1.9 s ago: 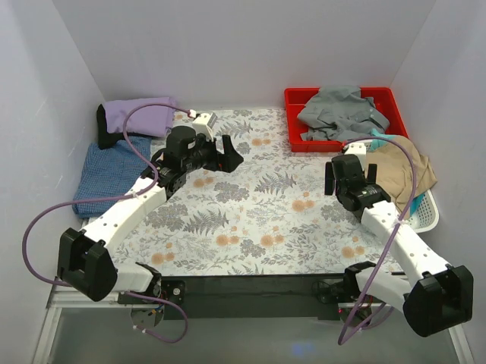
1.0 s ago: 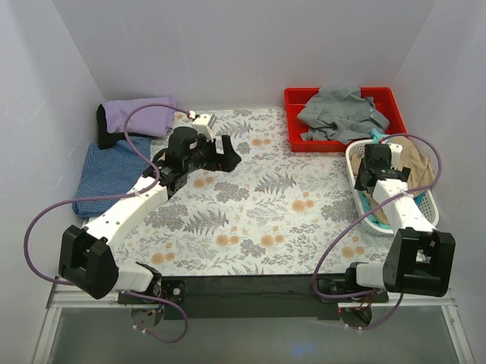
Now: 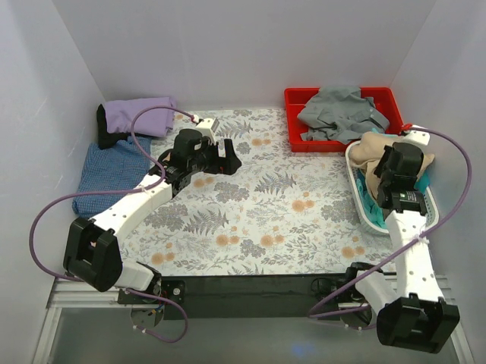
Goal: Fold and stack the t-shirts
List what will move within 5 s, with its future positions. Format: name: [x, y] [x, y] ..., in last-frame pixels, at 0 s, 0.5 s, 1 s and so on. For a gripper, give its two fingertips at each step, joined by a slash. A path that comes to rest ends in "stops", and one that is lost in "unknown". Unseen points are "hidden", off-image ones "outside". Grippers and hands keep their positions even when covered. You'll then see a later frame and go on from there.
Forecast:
tan t-shirt: [384, 158] [333, 127] [284, 172] [256, 199] [256, 199] [258, 196] [229, 130] [262, 200] [210, 167] [244, 202] [244, 202]
mint green t-shirt: [383, 193] [383, 190] [388, 174] [390, 165] stops
robot's left gripper: [226, 168]/[242, 156] [223, 168]/[239, 153] [188, 150]/[201, 131] [199, 170]/[213, 153] [214, 206]/[227, 188] [231, 187]/[231, 187] [238, 113]/[238, 113] [251, 192]/[251, 191] [216, 137]/[216, 137] [246, 214]/[265, 205] [210, 155]/[228, 140]
robot's right gripper: [390, 161]/[390, 161] [345, 119]/[345, 119] [253, 172]/[254, 171] [267, 175]/[280, 170] [259, 182]/[272, 177] [263, 182]/[276, 176] [279, 182]/[295, 176] [308, 173]/[327, 170] [303, 178]/[321, 174] [307, 183]/[325, 179] [277, 191]/[292, 185]

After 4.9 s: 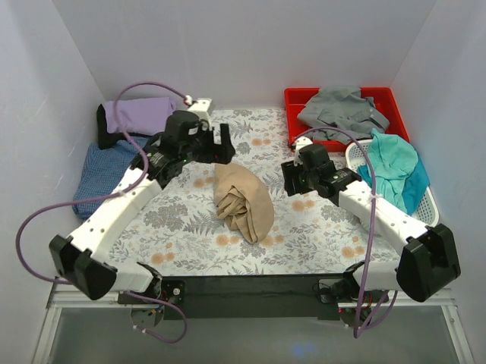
tan t-shirt: [244, 202] [244, 202] [244, 201] [247, 193] [279, 195] [285, 197] [286, 197] [286, 197] [269, 201] [249, 205] [241, 206]
robot's left gripper: [219, 158]/[238, 145] [186, 184]/[200, 165] [193, 183]/[206, 164] [203, 188]/[216, 169] [225, 194]/[238, 176] [264, 205]/[281, 196] [272, 211]/[280, 209] [260, 181]/[260, 181] [206, 162]/[206, 162] [170, 178]/[192, 161] [224, 201]/[245, 190]
robot's right gripper: [284, 187]/[300, 182] [241, 196]/[253, 185] [241, 188]/[244, 185] [268, 171]/[271, 170] [316, 197]/[321, 196] [311, 198]/[327, 196] [313, 191]/[330, 191] [306, 193]/[323, 191] [306, 196]/[313, 194] [306, 188]/[316, 187] [300, 186]/[311, 185]

